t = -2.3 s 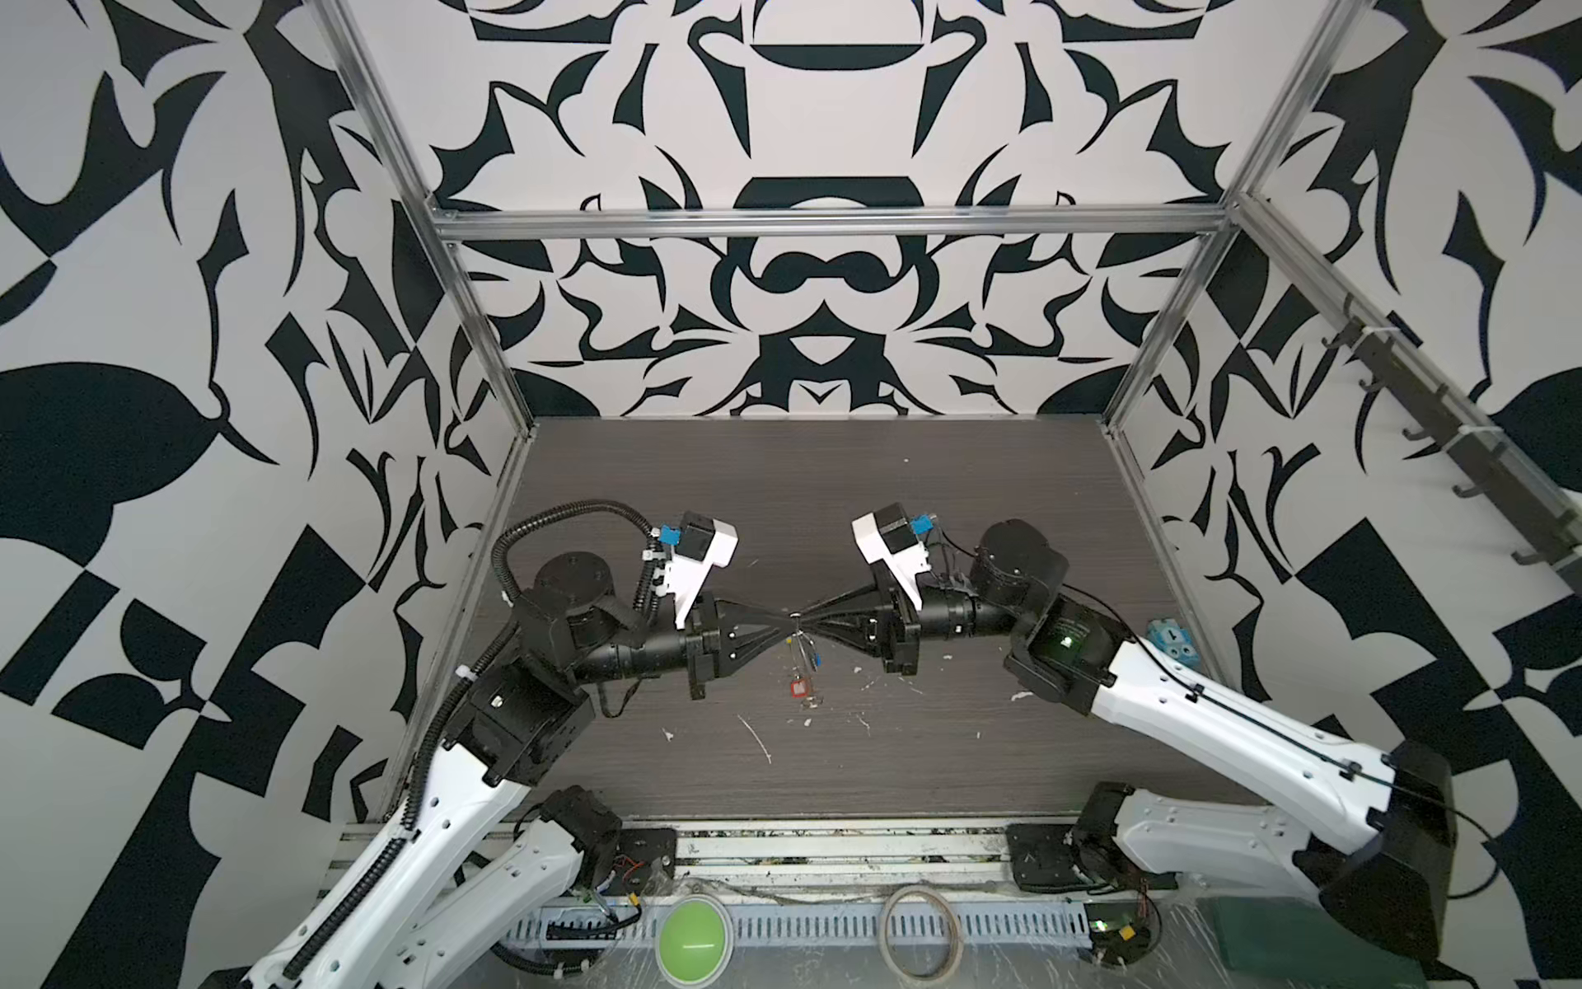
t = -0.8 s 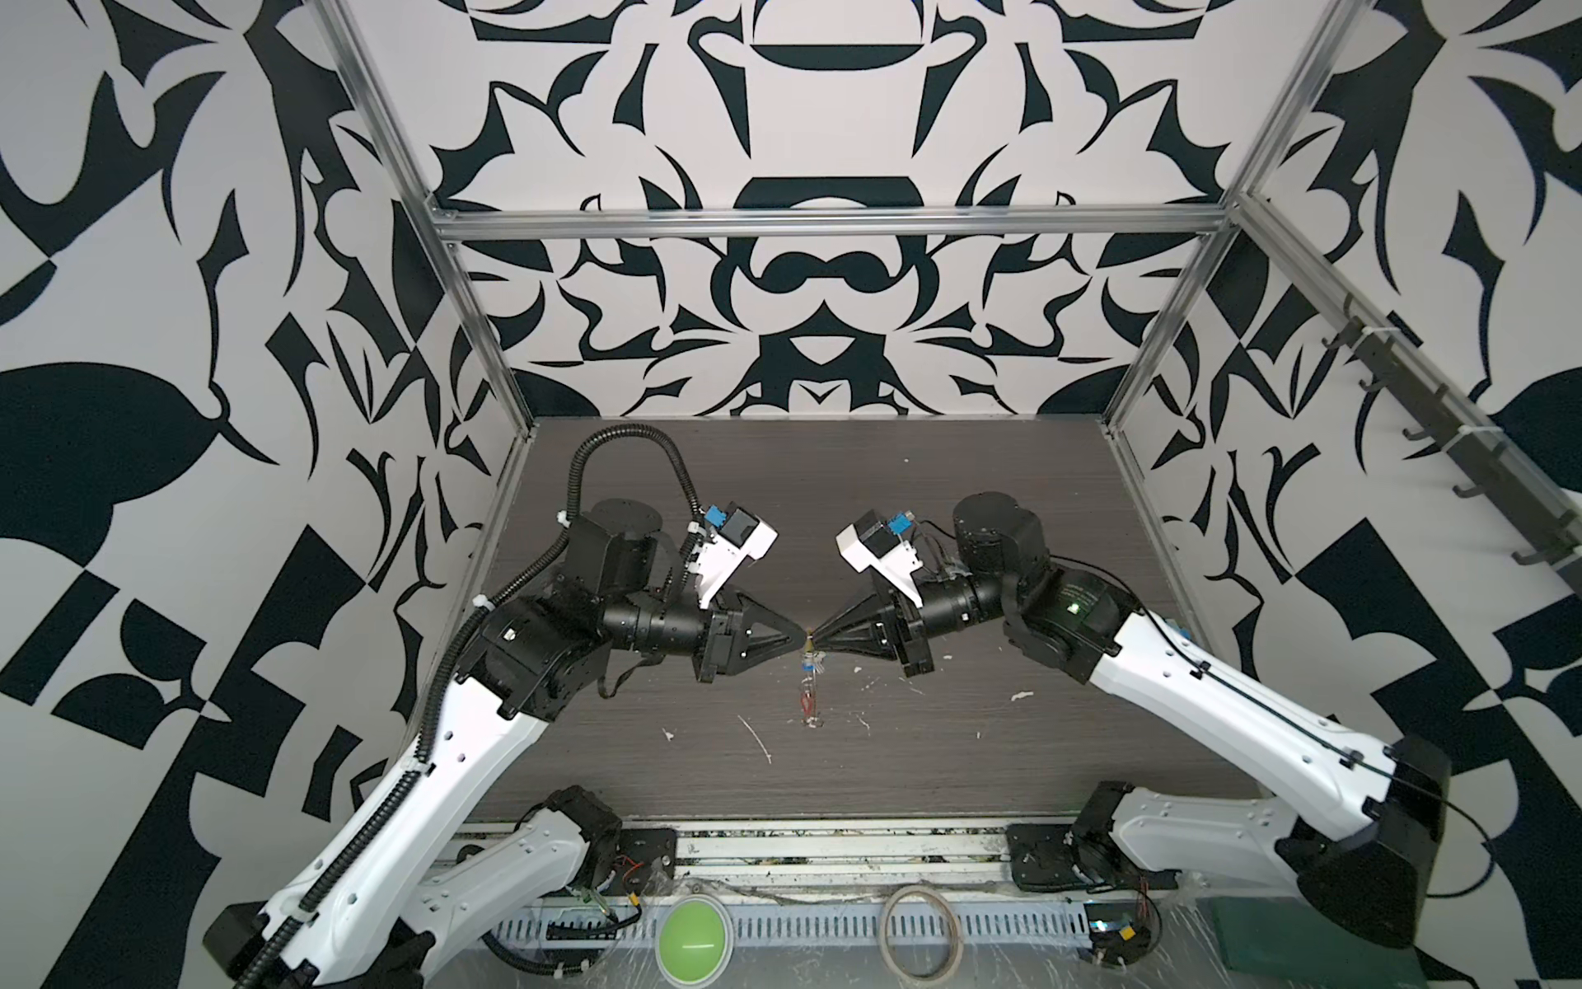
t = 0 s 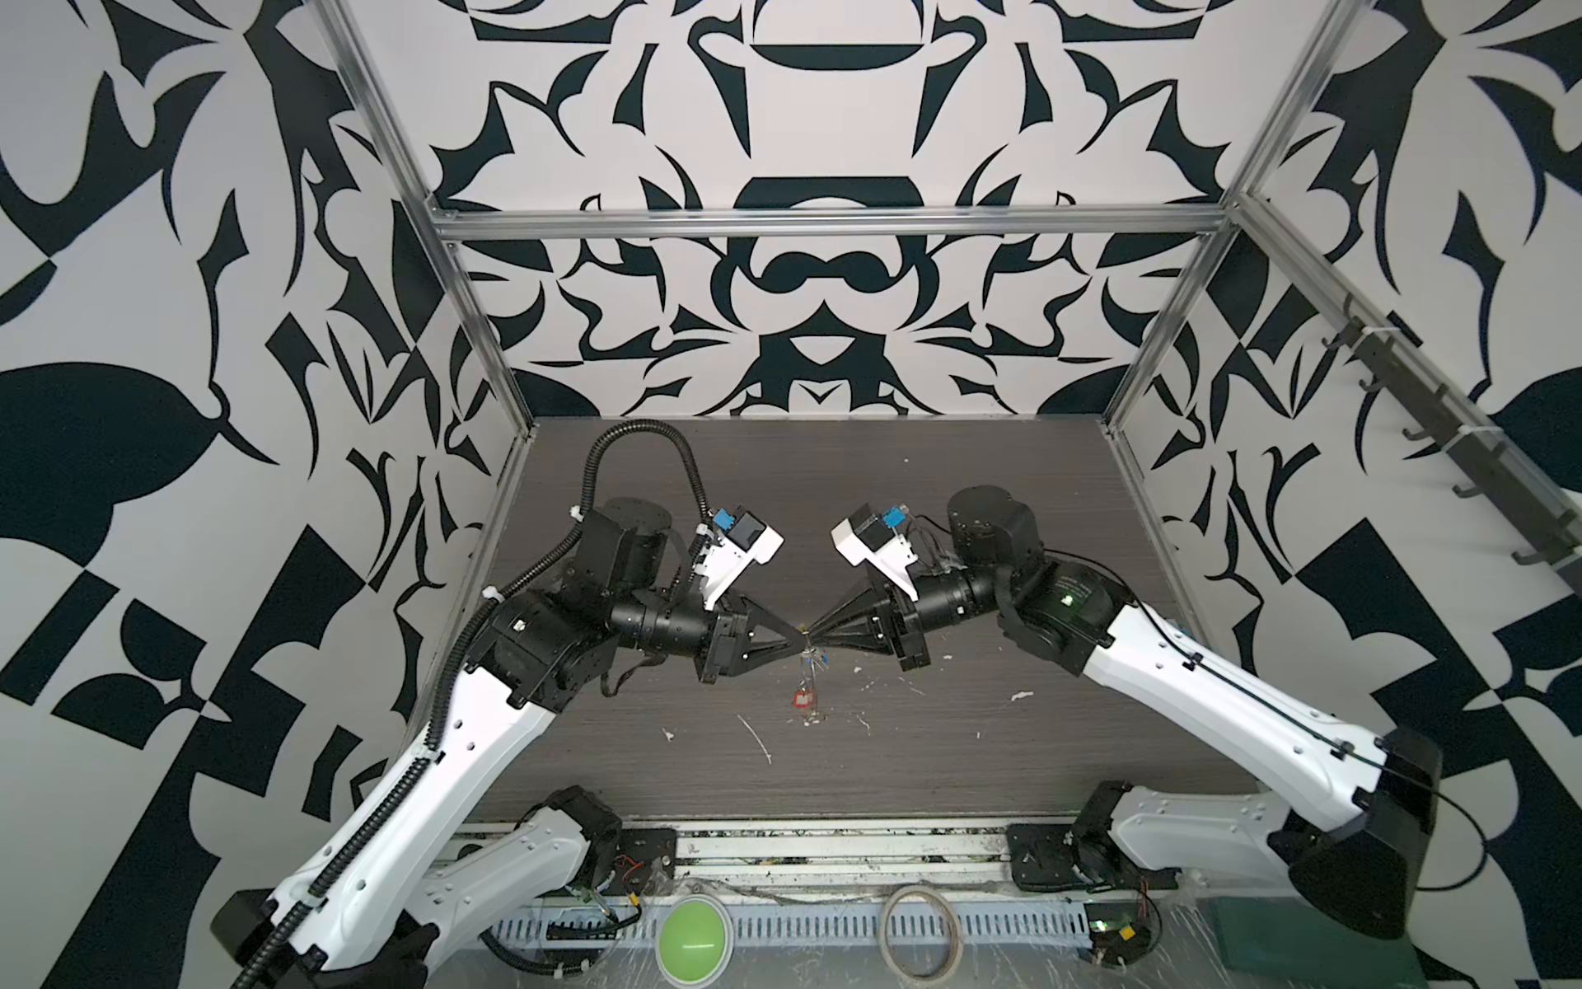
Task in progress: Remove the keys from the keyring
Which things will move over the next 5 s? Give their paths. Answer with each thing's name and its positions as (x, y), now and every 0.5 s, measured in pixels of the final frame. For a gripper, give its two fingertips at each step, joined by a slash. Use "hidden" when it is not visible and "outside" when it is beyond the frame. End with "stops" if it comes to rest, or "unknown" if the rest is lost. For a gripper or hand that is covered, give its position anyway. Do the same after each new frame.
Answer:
large metal keyring with yellow sleeve: (811, 675) (812, 678) (813, 680) (811, 673) (810, 672) (804, 668) (796, 658) (784, 648) (771, 637) stops
key with blue tag: (813, 660) (808, 668) (808, 670) (818, 658) (815, 662) (810, 656) (803, 647) (788, 642) (774, 635) stops
key with red tag: (803, 700) (805, 706) (808, 705) (808, 705) (789, 696) (781, 692) (785, 697) (768, 680) (752, 670) (751, 674) (785, 673)
robot's left gripper: (802, 642)/(805, 647) (805, 644)/(805, 644) (806, 645)/(806, 646) (807, 643)/(807, 643) (807, 643)/(807, 643) (803, 634)/(804, 635) (795, 617)/(795, 618) (800, 605)/(800, 606) (782, 602)/(782, 602) (779, 577)/(779, 578) (776, 582)/(776, 583)
robot's right gripper: (810, 638)/(810, 638) (810, 638)/(808, 627) (838, 647)/(839, 608) (817, 677)/(819, 638) (804, 660)/(807, 629) (802, 654)/(803, 647) (794, 649)/(794, 647) (772, 639)/(772, 636) (776, 639)/(776, 637) (762, 619)/(762, 617) (769, 627)/(769, 625)

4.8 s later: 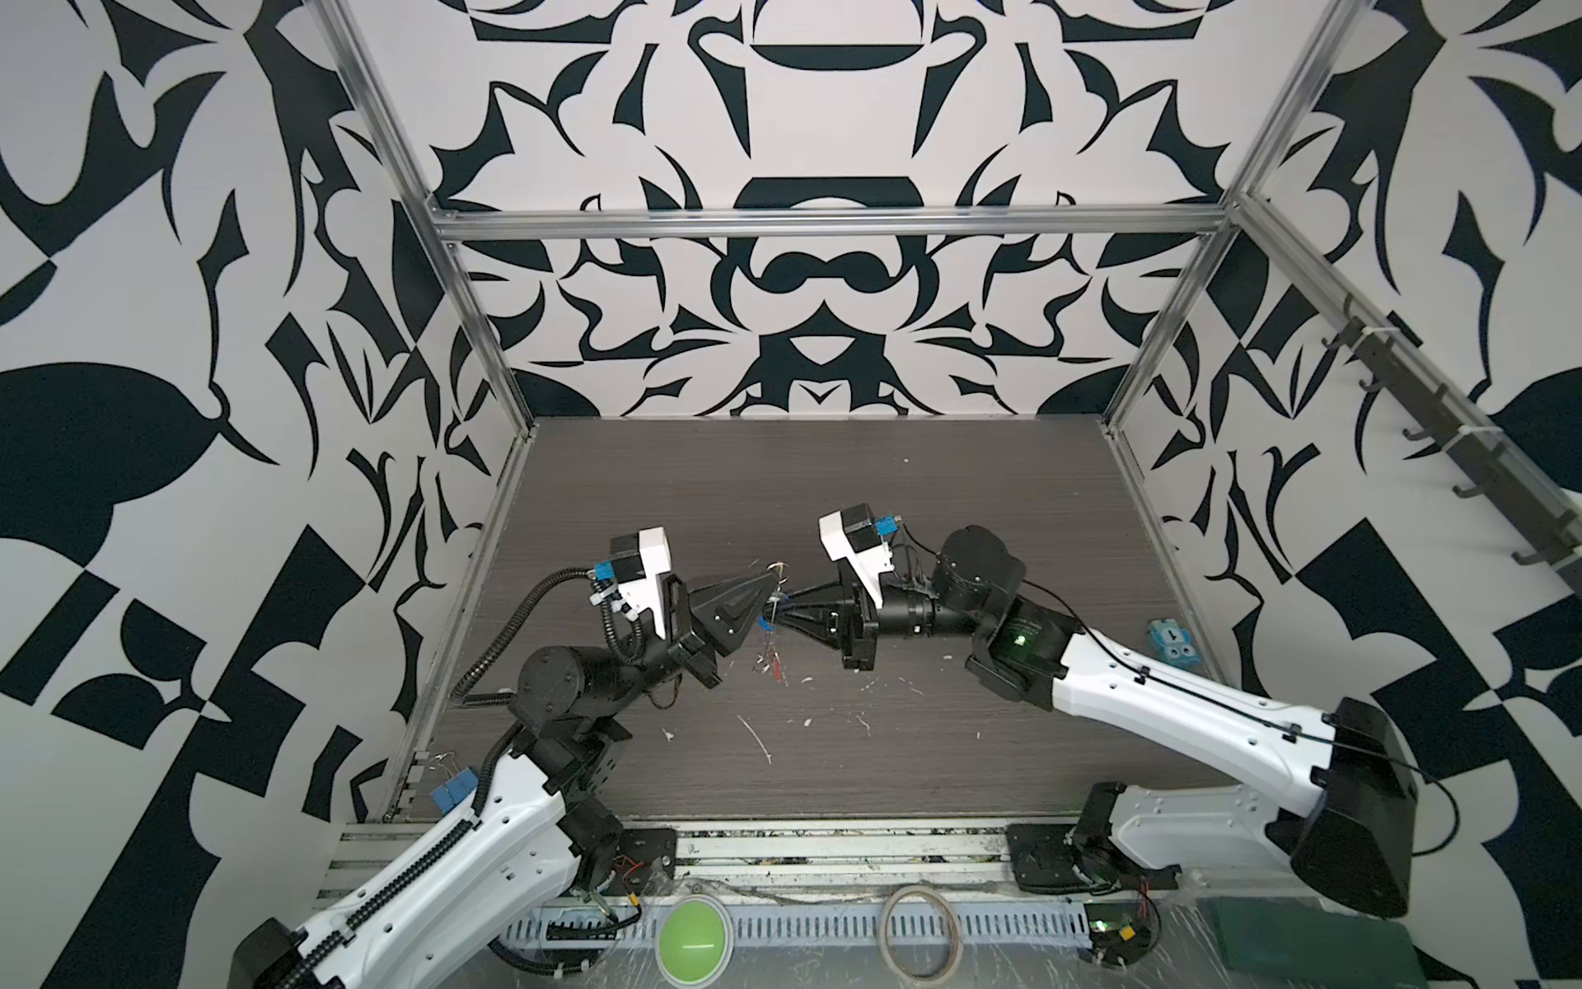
large metal keyring with yellow sleeve: (769, 618) (774, 635) (791, 633) (788, 638) (788, 639) (793, 630) (813, 613) (812, 638) (808, 663) (818, 650) (821, 655)
key with blue tag: (766, 621) (776, 630) (806, 616) (801, 608) (806, 621) (817, 622) (823, 620) (820, 629) stops
key with red tag: (779, 665) (794, 685) (794, 675) (794, 695) (783, 705) (804, 681) (824, 637) (814, 680) (794, 729) (818, 690) (823, 682)
robot's left gripper: (776, 574)/(776, 574) (781, 591)/(781, 591) (778, 591)/(778, 592) (781, 593)/(782, 593) (782, 594)/(782, 595) (785, 589)/(788, 600) (781, 597)/(793, 621) (797, 619)/(808, 633) (804, 616)/(813, 628) stops
robot's right gripper: (762, 616)/(762, 613) (773, 640)/(772, 630) (818, 655)/(819, 617) (798, 620)/(805, 586) (795, 600)/(799, 581) (800, 597)/(800, 596) (826, 603)/(826, 602) (823, 621)/(823, 621) stops

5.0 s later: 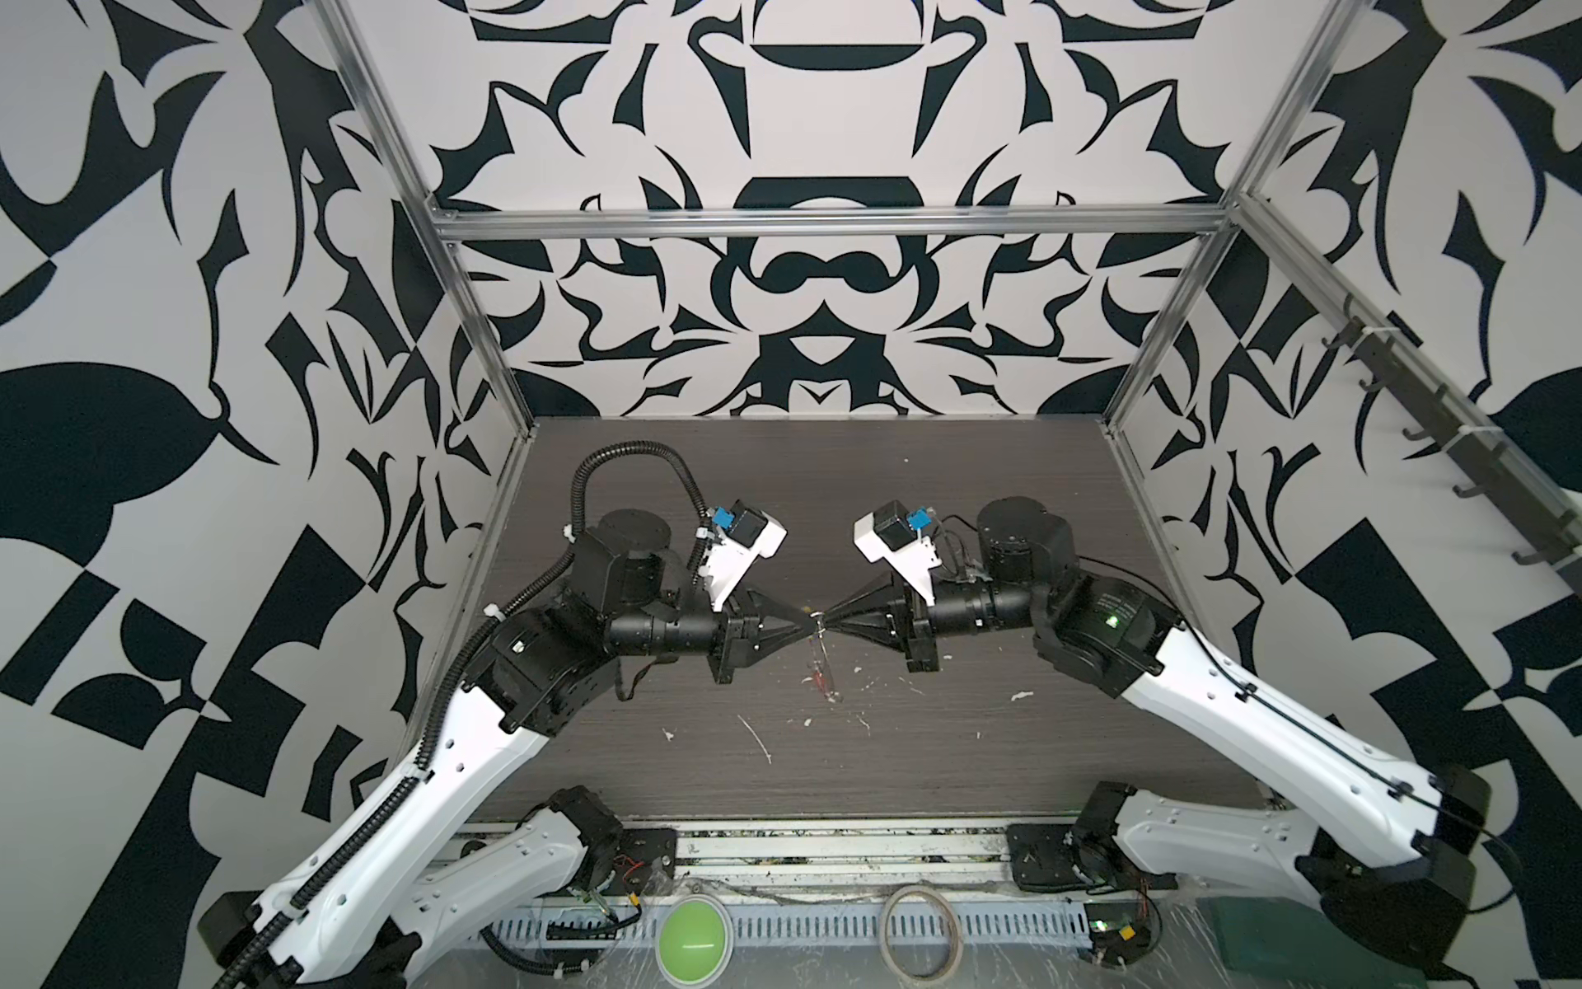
large metal keyring with yellow sleeve: (821, 655) (821, 653) (816, 657) (811, 655) (806, 646) (791, 618) (802, 621) (825, 614) (829, 627) (820, 617) (805, 585)
key with blue tag: (821, 640) (822, 640) (826, 646) (821, 669) (808, 701) (801, 719) stops
key with red tag: (823, 682) (823, 688) (808, 708) (802, 708) (807, 689) (774, 640) (819, 650) (847, 670) (844, 708) (849, 703) (840, 656)
robot's left gripper: (812, 624)/(812, 625) (812, 625)/(812, 625) (810, 628)/(810, 628) (810, 631)/(810, 632) (804, 629)/(805, 629) (789, 595)/(789, 595) (789, 580)/(794, 583) (762, 595)/(794, 620) (791, 618)/(808, 635) (803, 610)/(805, 612) (780, 574)/(783, 574)
robot's right gripper: (825, 622)/(825, 622) (829, 619)/(831, 602) (839, 653)/(845, 613) (822, 659)/(824, 619) (822, 651)/(826, 614) (811, 637)/(826, 600) (795, 605)/(797, 601) (832, 584)/(833, 584) (828, 603)/(828, 602) (826, 588)/(831, 572) (827, 623)/(839, 600)

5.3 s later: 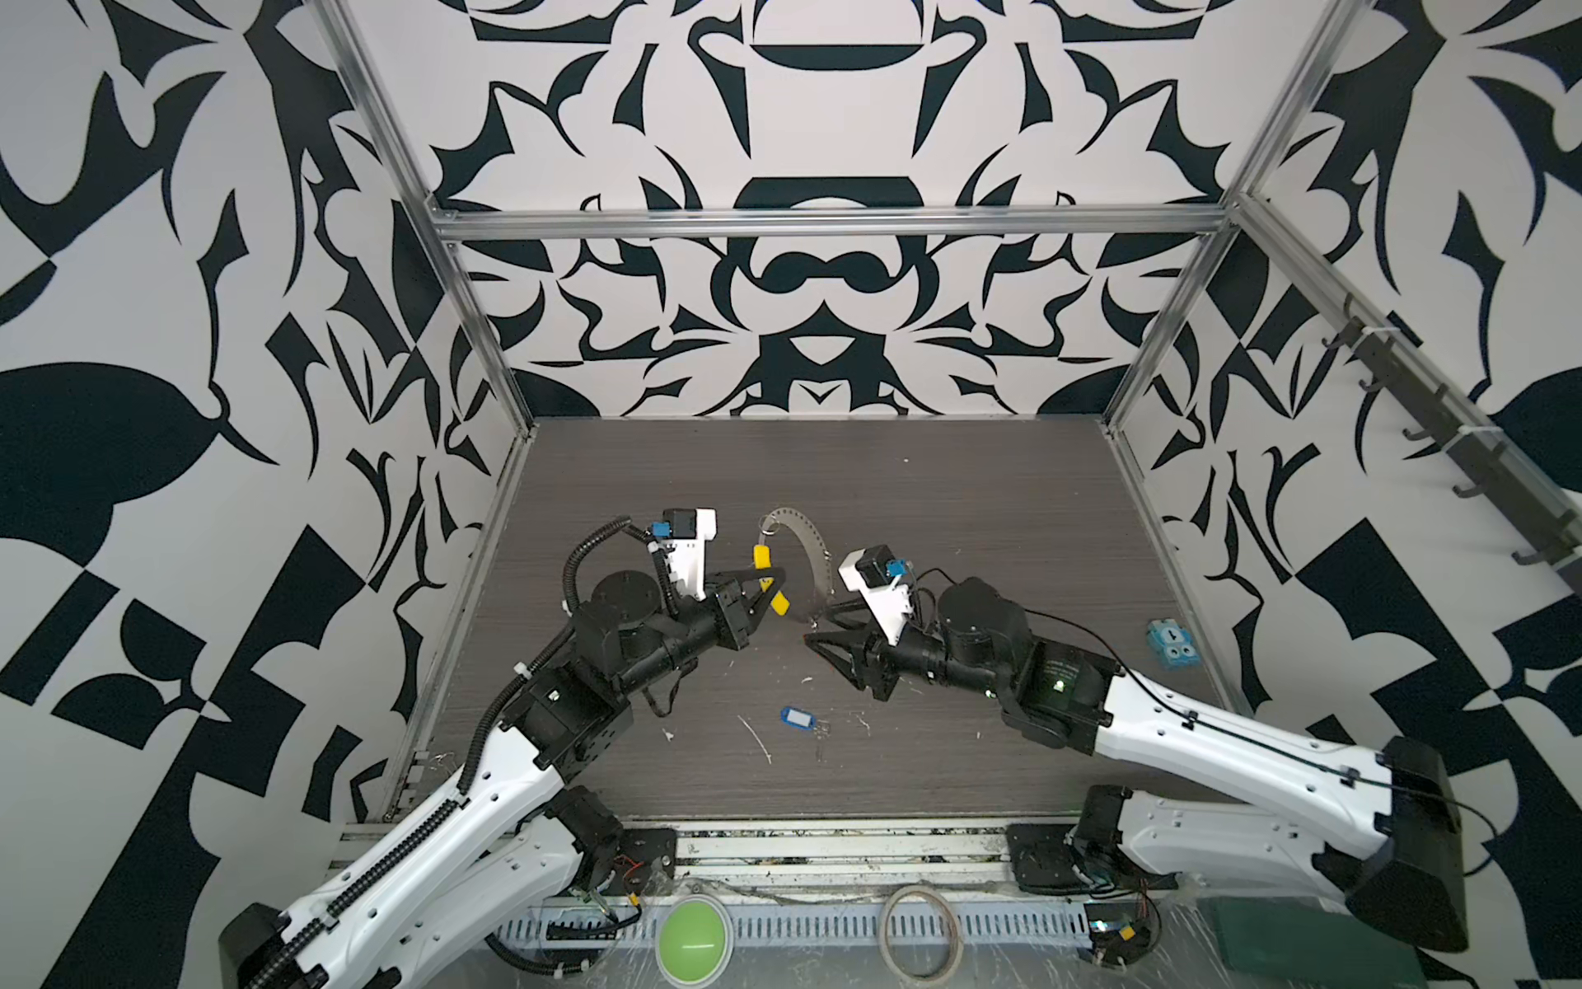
large metal keyring with yellow sleeve: (796, 566) (791, 564) (799, 585) (807, 607) (816, 628) (821, 634) (845, 686) (831, 697) (835, 695) (822, 674) (812, 668)
key with red tag: (835, 628) (831, 623) (831, 621) (831, 618) (831, 616) (831, 619) (834, 657) (824, 670) (818, 673) (824, 648) (814, 637)
robot's left gripper: (780, 573)/(782, 573) (776, 571)/(779, 571) (773, 569)/(776, 569) (769, 566)/(771, 566) (756, 587)/(776, 584) (763, 607)/(794, 619) (802, 623)/(818, 645) (812, 632)/(817, 641) (819, 634)/(821, 638) (817, 626)/(817, 626) (801, 599)/(801, 599)
robot's right gripper: (807, 638)/(825, 613) (805, 634)/(820, 616) (806, 629)/(815, 618) (812, 623)/(812, 622) (833, 596)/(833, 596) (842, 602)/(842, 602) (836, 640)/(837, 640) (832, 641)/(832, 640) (827, 641)/(827, 641) (841, 634)/(843, 613) (843, 622)/(849, 598)

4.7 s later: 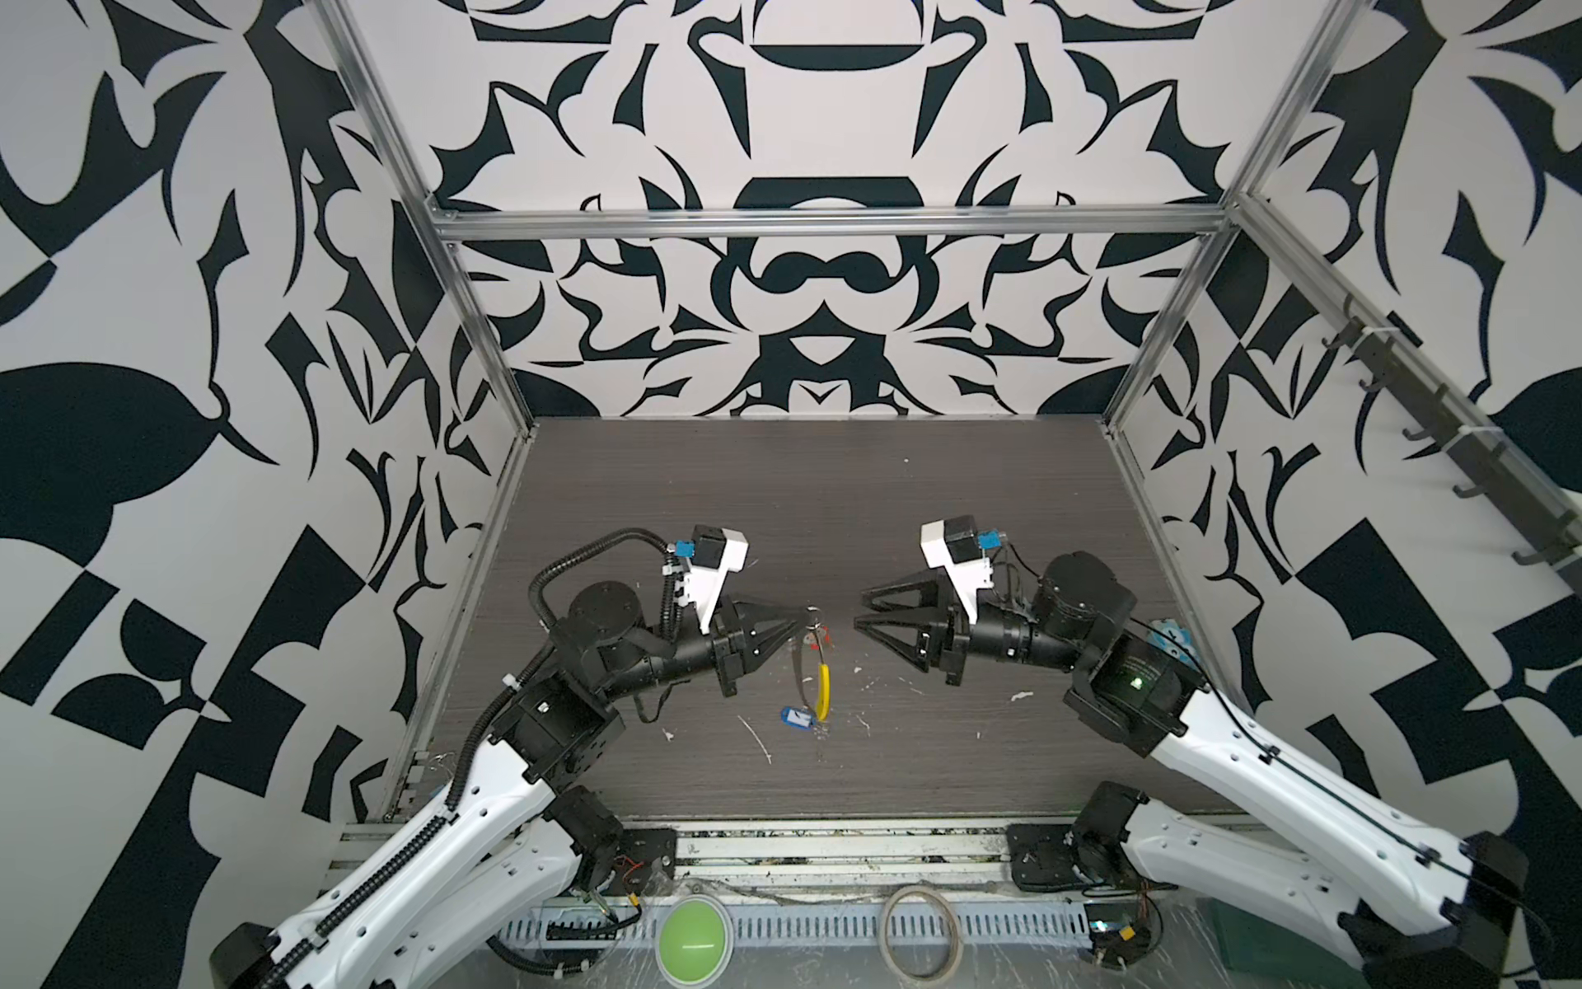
robot's left gripper: (808, 614)/(808, 614) (800, 600)/(800, 600) (798, 598)/(798, 598) (795, 597)/(795, 597) (799, 599)/(799, 599) (798, 599)/(798, 600) (799, 609)/(805, 623) (820, 633)/(824, 643) (825, 639)/(828, 644) (824, 637)/(824, 637) (802, 618)/(802, 618)
robot's right gripper: (855, 621)/(859, 598) (833, 618)/(839, 593) (811, 613)/(815, 592) (819, 605)/(821, 584) (811, 602)/(812, 588) (807, 599)/(807, 598) (830, 612)/(831, 611) (836, 634)/(836, 633) (835, 635)/(835, 634) (830, 633)/(831, 626) (836, 631)/(842, 600)

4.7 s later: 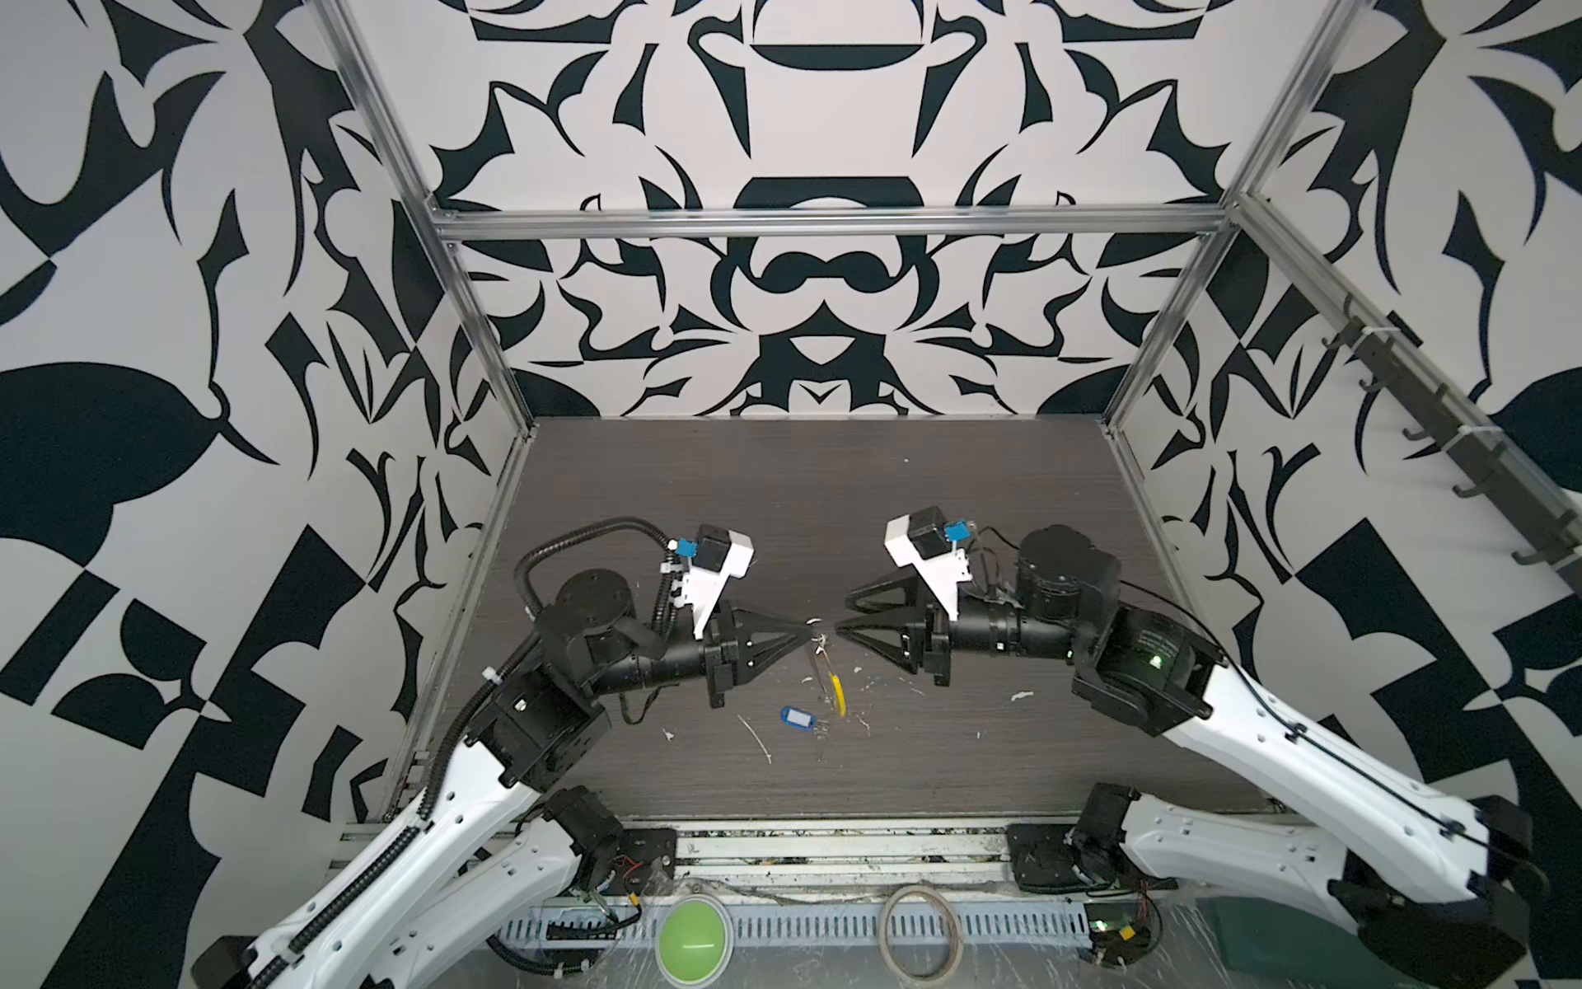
large metal keyring with yellow sleeve: (828, 675) (822, 673) (816, 670) (812, 665) (807, 668) (811, 681) (811, 686) (805, 674) (779, 650) (807, 677) (793, 667)
robot's right gripper: (837, 627)/(842, 601) (825, 637)/(830, 604) (812, 643)/(814, 621) (809, 644)/(809, 640) (827, 667)/(830, 638) (816, 649)/(818, 625) (820, 650)/(823, 614) (821, 635)/(821, 634) (809, 636)/(809, 635) (831, 651)/(837, 607) (801, 631)/(805, 599)

